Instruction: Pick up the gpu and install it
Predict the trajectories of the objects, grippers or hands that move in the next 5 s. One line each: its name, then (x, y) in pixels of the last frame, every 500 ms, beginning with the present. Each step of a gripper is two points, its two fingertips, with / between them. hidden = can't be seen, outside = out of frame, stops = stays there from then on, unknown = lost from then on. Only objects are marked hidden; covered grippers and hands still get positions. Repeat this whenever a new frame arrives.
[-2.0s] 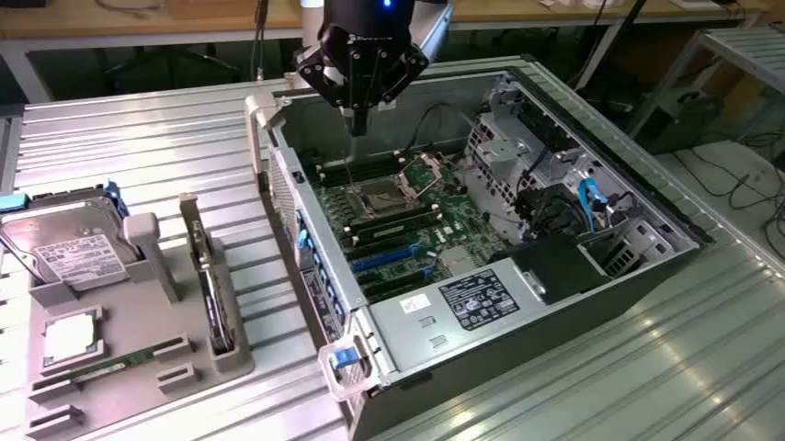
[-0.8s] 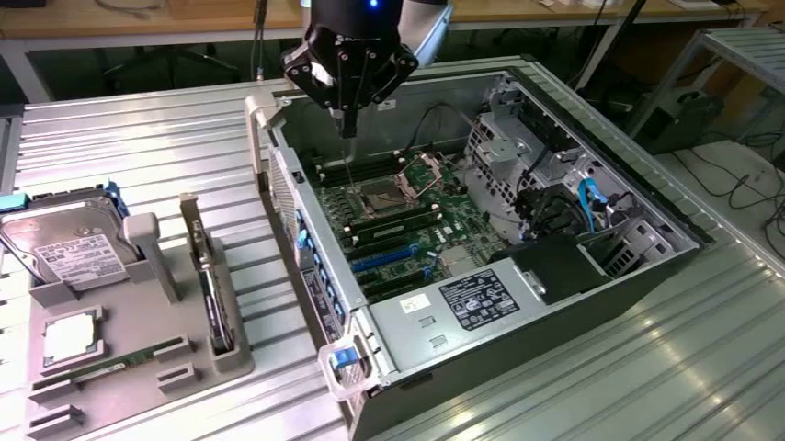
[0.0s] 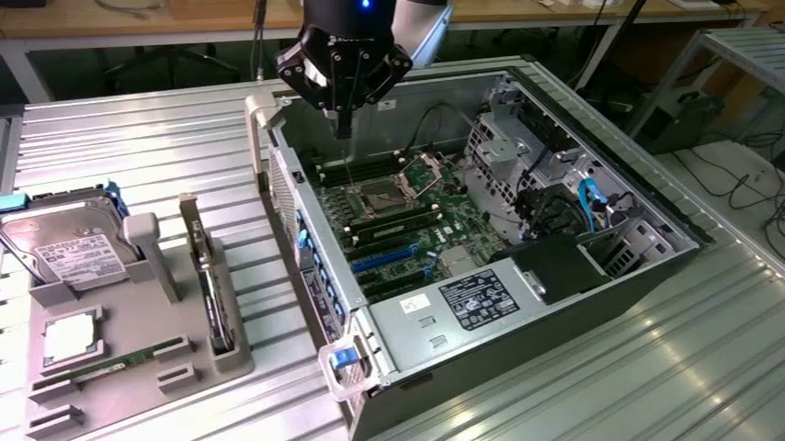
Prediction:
gripper: (341, 134)/(341, 134) (334, 135)/(334, 135) (331, 136)/(330, 136) (327, 137)/(326, 137) (324, 137)/(323, 137) (321, 137)/(321, 138) (319, 138)/(318, 138) (316, 138)/(315, 139) (313, 139)/(312, 139) stops

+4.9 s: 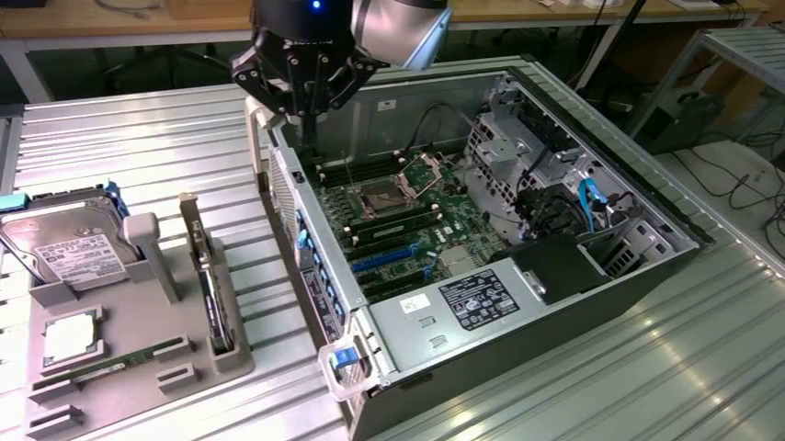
gripper: (308, 140)/(307, 140) (305, 140)/(305, 140) (303, 141)/(302, 141) (300, 141)/(299, 141) (297, 142)/(296, 142) (293, 142)/(292, 142) (287, 143)/(287, 143) (283, 144)/(282, 144) (278, 145)/(278, 145) (273, 146)/(272, 146) (265, 147)/(264, 147)

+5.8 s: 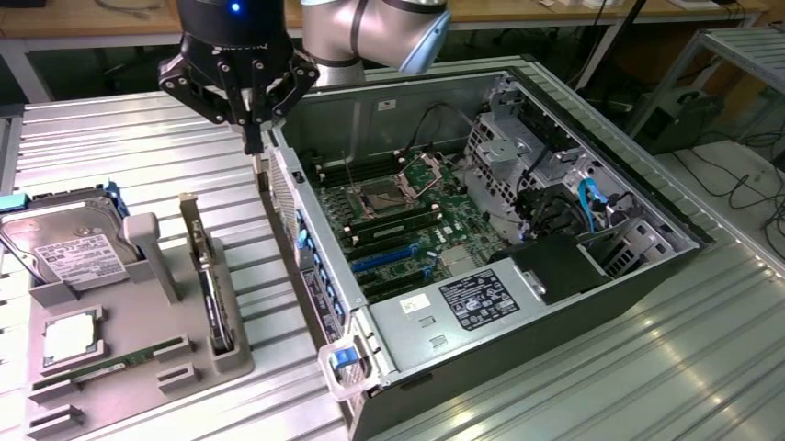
gripper: (252, 149)/(251, 150) (231, 153)/(230, 153) (222, 155)/(222, 155) (214, 156)/(214, 156) (205, 158)/(205, 158) (194, 160)/(193, 160) (185, 162)/(184, 162) (173, 164)/(172, 164) (165, 167)/(164, 167) (161, 174)/(160, 174) (159, 186)/(159, 187)

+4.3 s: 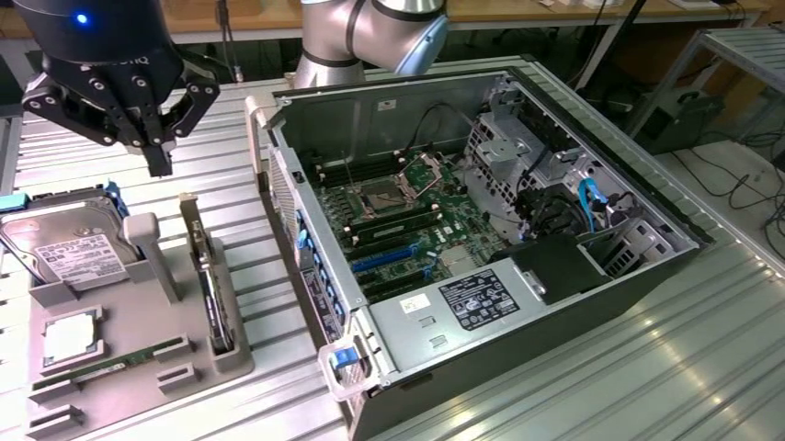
gripper: (163, 171)/(162, 171) (159, 180)/(158, 180) (161, 194)/(160, 194) (161, 195)/(160, 195) (160, 195)/(160, 195) (160, 195)/(159, 195) (166, 194)/(152, 197) (182, 190)/(133, 198) (192, 187)/(120, 200) (194, 194)/(123, 209) (195, 198)/(125, 213)

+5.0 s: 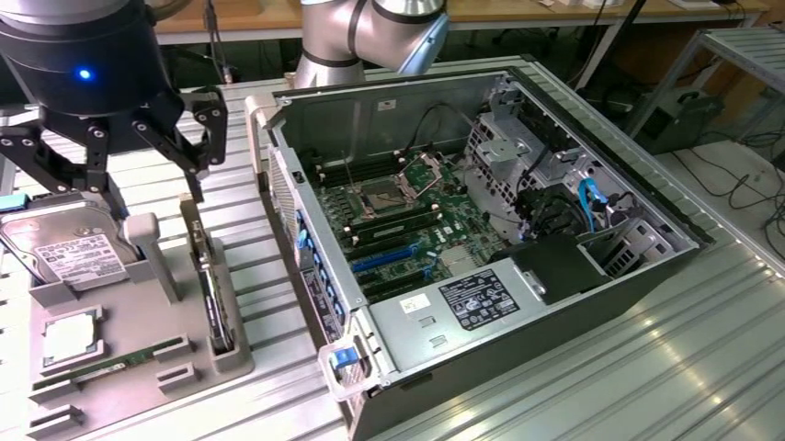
gripper: (195, 198)/(125, 213) (196, 202)/(127, 217) (197, 205)/(129, 220) (198, 208)/(131, 223) (199, 210)/(132, 225) (199, 212)/(133, 227) (200, 214)/(134, 229) (201, 216)/(135, 231) (201, 218)/(136, 233) stops

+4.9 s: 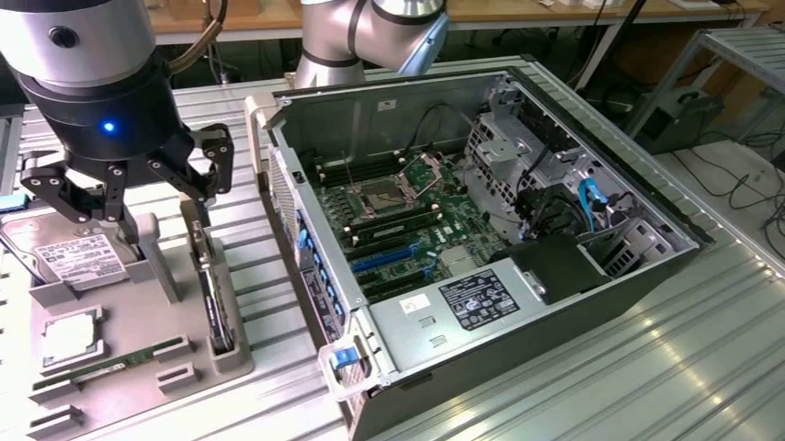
gripper: (203, 222)/(138, 237) (203, 224)/(139, 239) (204, 226)/(140, 241) (204, 228)/(141, 243) (205, 230)/(142, 245) (206, 232)/(144, 248) (206, 234)/(145, 249) (207, 236)/(146, 251) (208, 238)/(147, 253) stops

